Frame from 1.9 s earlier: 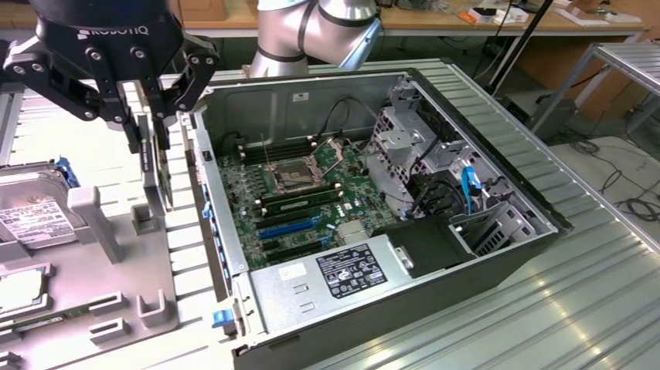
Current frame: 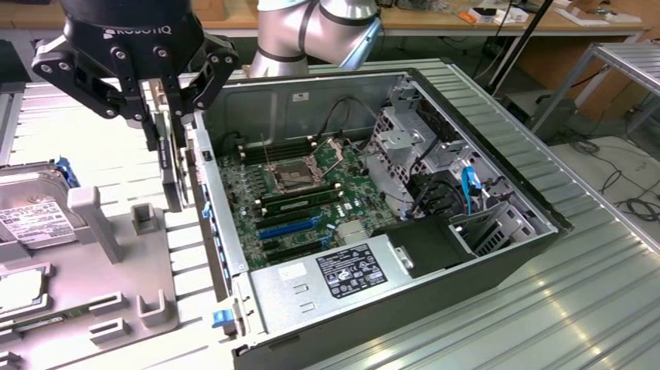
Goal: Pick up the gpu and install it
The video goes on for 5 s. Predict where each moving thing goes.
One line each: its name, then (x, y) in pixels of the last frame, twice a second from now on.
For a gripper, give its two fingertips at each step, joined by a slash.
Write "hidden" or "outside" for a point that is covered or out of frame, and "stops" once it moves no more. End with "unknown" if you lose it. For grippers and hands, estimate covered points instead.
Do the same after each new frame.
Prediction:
graphics card: (168, 150) (171, 149) (175, 148) (178, 148) (181, 147) (184, 146) (188, 145) (193, 145) (196, 144) (201, 144) (206, 143)
gripper: (178, 139)/(158, 142) (182, 139)/(163, 141) (185, 138)/(166, 141) (188, 138)/(169, 140) (191, 138)/(172, 140) (194, 137)/(175, 140) (197, 137)/(178, 139) (202, 136)/(183, 139) (205, 136)/(187, 138) (209, 135)/(190, 138) (214, 135)/(196, 137)

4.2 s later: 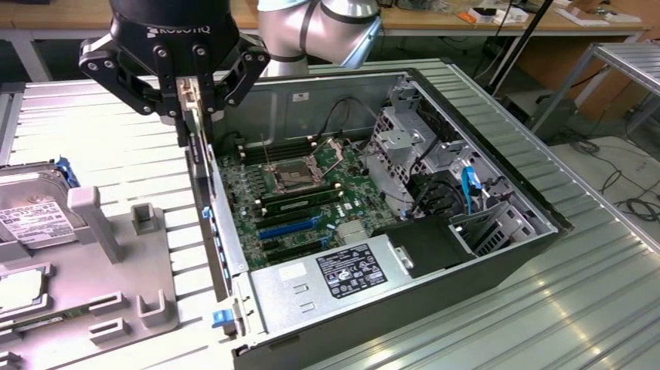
graphics card: (198, 144) (203, 143) (208, 143) (216, 142) (218, 141) (223, 141) (226, 140) (230, 140) (235, 139) (239, 138) (245, 137)
gripper: (207, 136)/(188, 138) (211, 135)/(193, 137) (215, 134)/(197, 137) (221, 134)/(203, 136) (226, 133)/(208, 135) (229, 133)/(211, 135) (232, 132)/(214, 134) (236, 132)/(218, 134) (240, 131)/(223, 133) (244, 131)/(227, 133) (250, 130)/(233, 132)

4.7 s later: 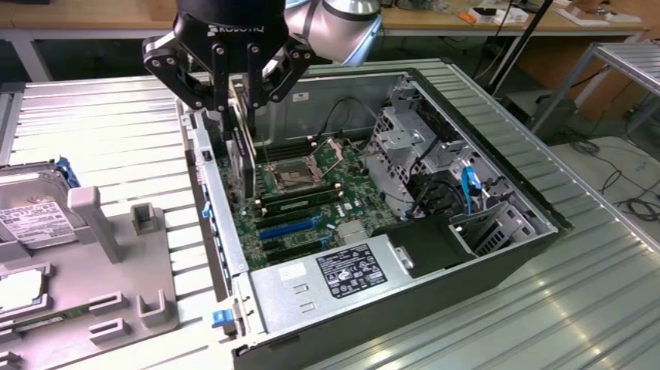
graphics card: (241, 138) (248, 137) (254, 136) (261, 135) (267, 134) (274, 133) (280, 132) (287, 131) (293, 130) (300, 130) (306, 129)
gripper: (246, 130)/(229, 132) (252, 130)/(235, 132) (256, 129)/(240, 131) (265, 128)/(248, 130) (272, 127)/(256, 129) (278, 126)/(262, 128) (284, 125)/(268, 127) (291, 124)/(275, 126) (296, 124)/(281, 126) (303, 123)/(288, 125) (308, 122)/(293, 124)

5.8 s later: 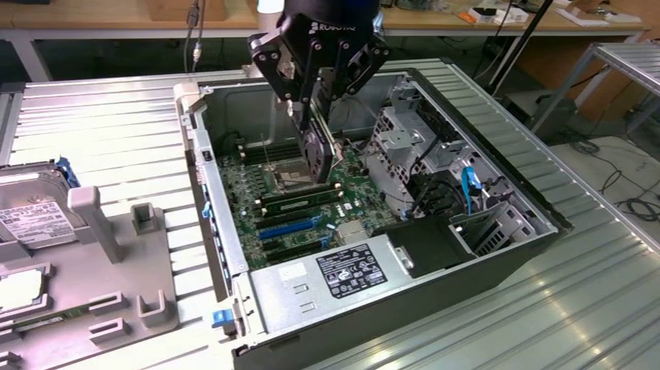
graphics card: (315, 127) (322, 126) (330, 125) (335, 123) (341, 122) (348, 121) (356, 120) (365, 118) (373, 117) stops
gripper: (318, 121)/(304, 123) (325, 120)/(311, 122) (333, 119)/(319, 121) (337, 118)/(324, 120) (344, 117)/(330, 119) (350, 116)/(337, 118) (362, 115)/(348, 117) (371, 114)/(358, 115) (379, 113)/(367, 114) stops

